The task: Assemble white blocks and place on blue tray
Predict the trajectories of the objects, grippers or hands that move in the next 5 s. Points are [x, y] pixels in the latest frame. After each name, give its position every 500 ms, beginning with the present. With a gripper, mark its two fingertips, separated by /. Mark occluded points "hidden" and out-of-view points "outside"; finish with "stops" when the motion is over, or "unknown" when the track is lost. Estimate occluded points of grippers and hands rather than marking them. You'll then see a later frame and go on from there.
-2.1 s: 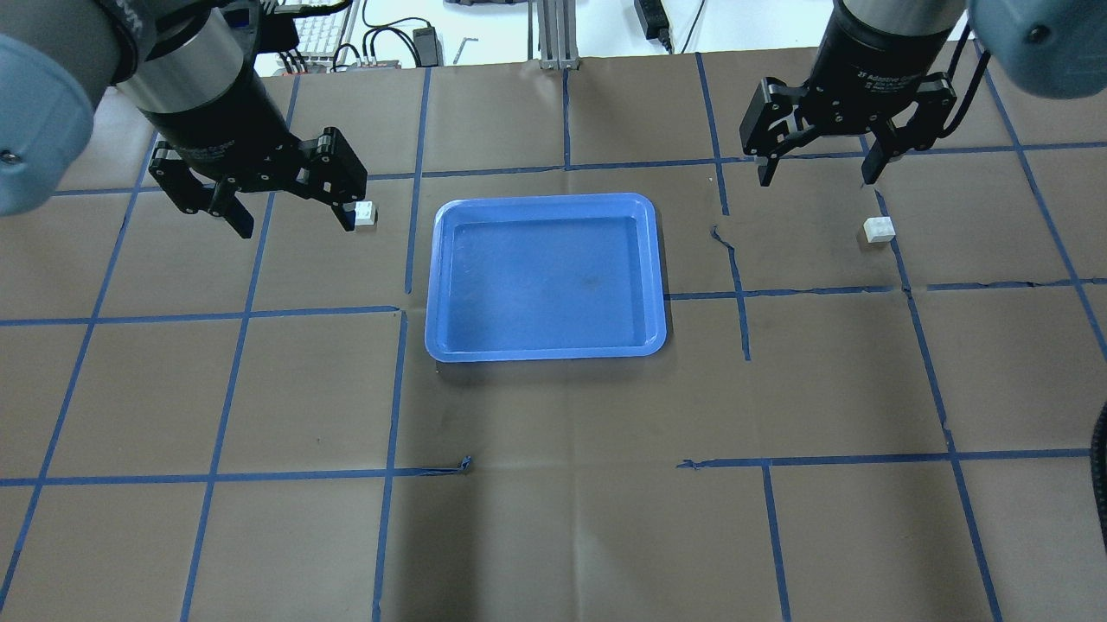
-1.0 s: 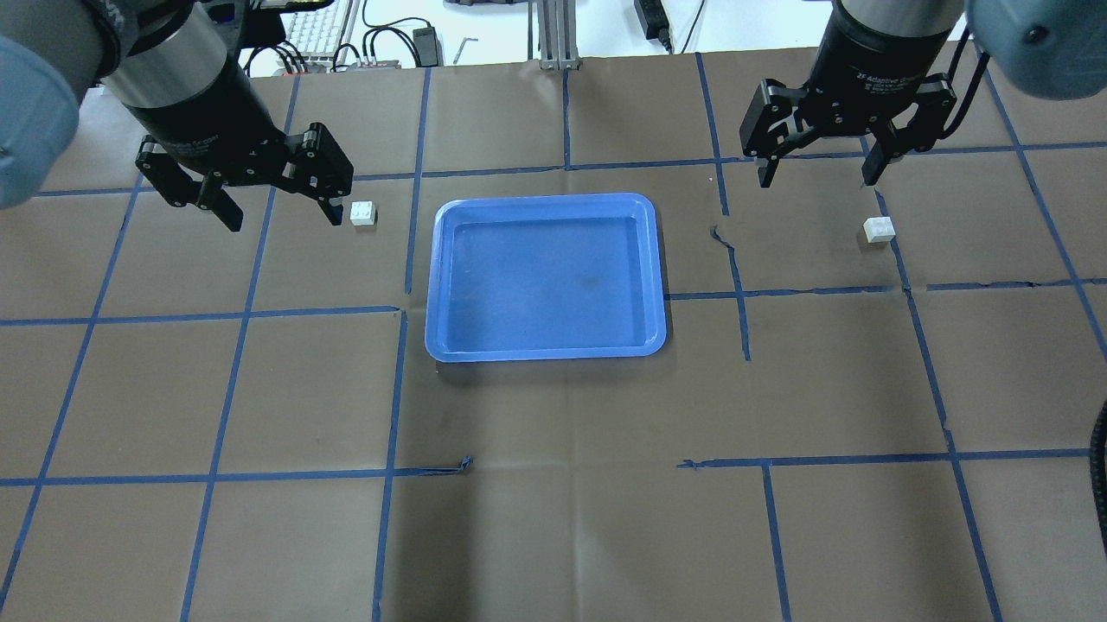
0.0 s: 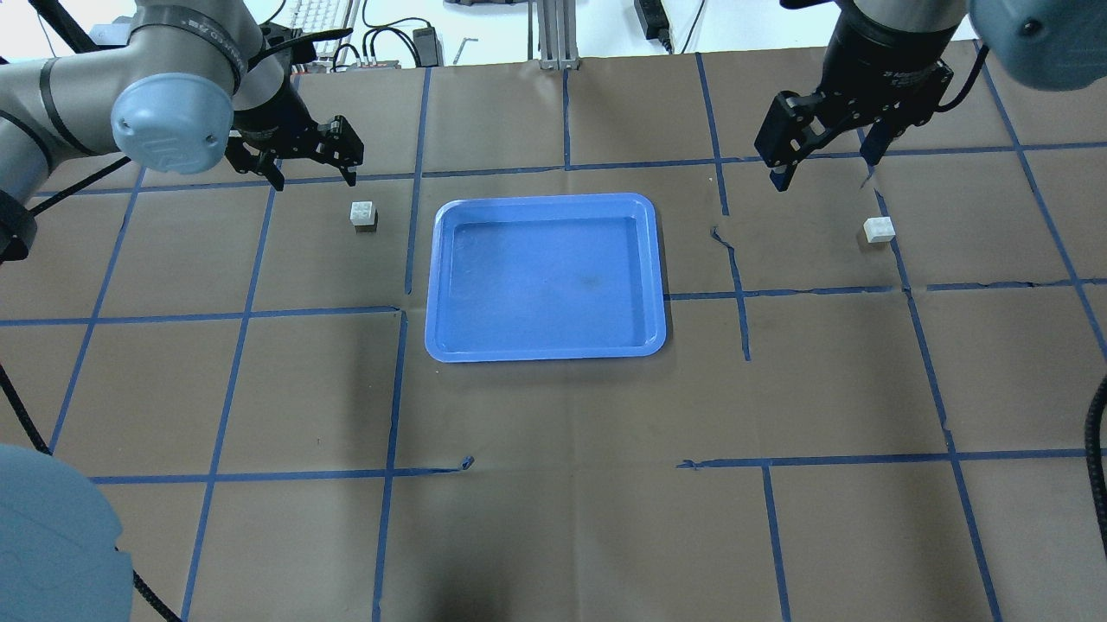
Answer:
white block: [363, 214] [363, 214] [363, 214] [362, 214] [359, 213] [367, 211] [408, 221] [468, 240] [511, 260] [526, 279] [533, 291]
robot's left gripper: [283, 184]/[349, 178] [306, 192]/[365, 190] [322, 204]/[375, 204] [331, 208]/[380, 208] [344, 212]/[373, 212] [350, 207]/[370, 209] [409, 219]/[425, 231] [481, 236]/[488, 255] [511, 250]/[511, 271] [527, 270]/[526, 290] [534, 281]/[533, 301]
robot's right gripper: [779, 184]/[862, 162] [842, 180]/[888, 132] [943, 169]/[938, 106] [1041, 176]/[1011, 115] [980, 197]/[954, 141] [931, 223]/[910, 171] [900, 241]/[882, 191] [891, 254]/[871, 204] [881, 251]/[869, 219] [879, 241]/[872, 221] [882, 233]/[876, 214]

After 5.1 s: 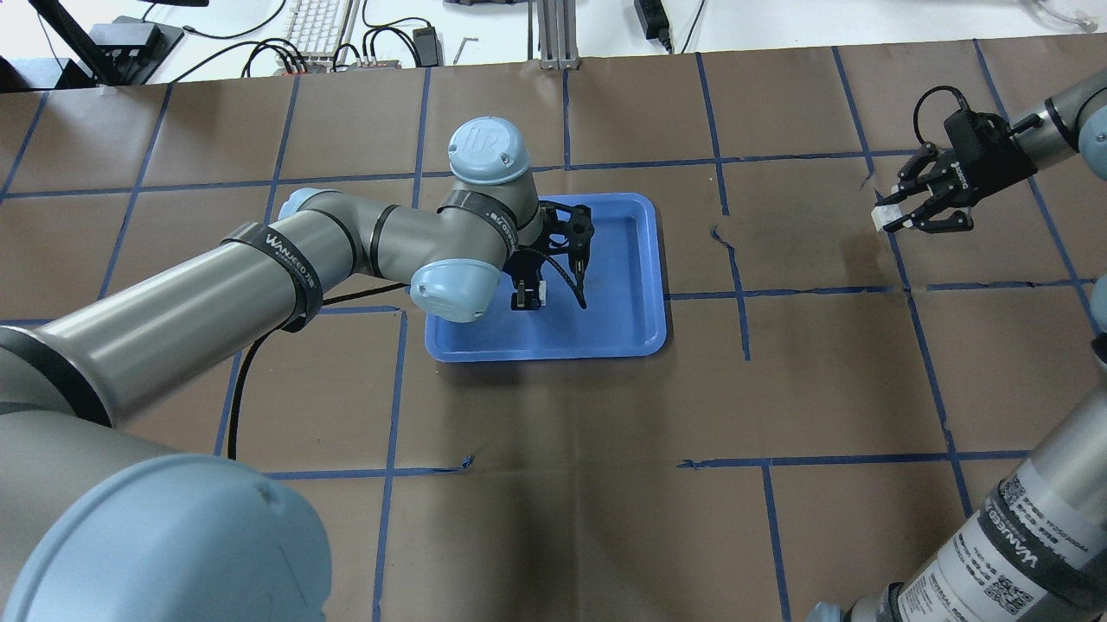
white block: [886, 216] [894, 191] [852, 188] [762, 206] [686, 224] [610, 250] [576, 277] [565, 290] stops
robot's left gripper: [535, 282]/[533, 303] [534, 266]/[531, 311] [488, 229]/[488, 285] [406, 225]/[408, 286] [339, 219]/[354, 284] [280, 215]/[335, 262] [263, 222]/[347, 230] [258, 228]/[346, 217] stops
robot's right gripper: [886, 228]/[879, 209] [892, 203]/[885, 182] [848, 202]/[841, 181] [760, 220]/[754, 199] [669, 237]/[666, 216] [600, 264]/[601, 243] [569, 288]/[571, 267] [558, 301]/[559, 281] stops

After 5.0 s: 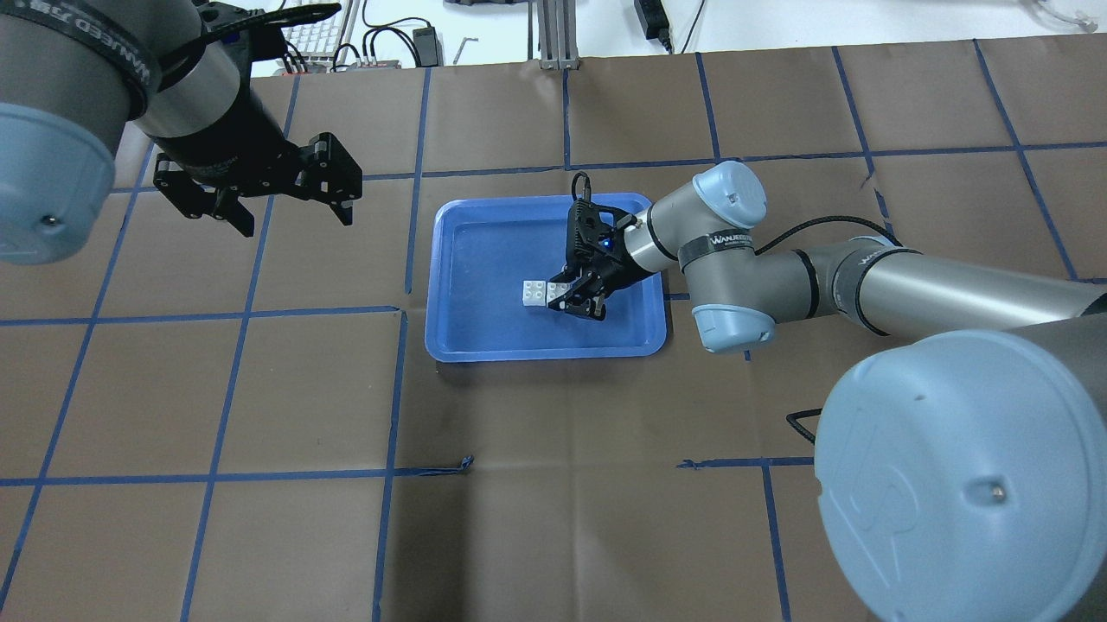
robot's right gripper: [551, 305]/[553, 285] [551, 306]/[553, 286] [550, 305]/[552, 285] [550, 304]/[552, 283] [552, 306]/[553, 286] [550, 306]/[551, 286] [547, 307]/[548, 287] [547, 306]/[549, 286] [547, 307]/[548, 287] [546, 313]/[549, 280] [547, 306]/[553, 256]

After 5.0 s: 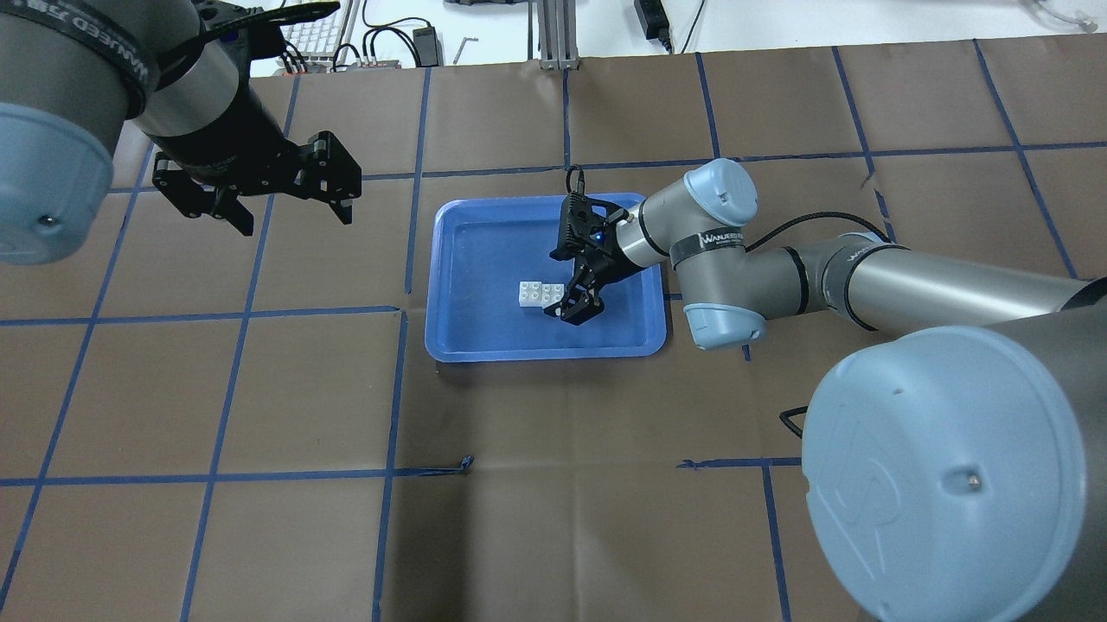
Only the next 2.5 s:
robot's right gripper: [547, 308]/[553, 258] [555, 268]/[569, 217] [606, 220]/[633, 175] [695, 207]/[743, 176] [750, 207]/[821, 191] [762, 180]/[849, 177]

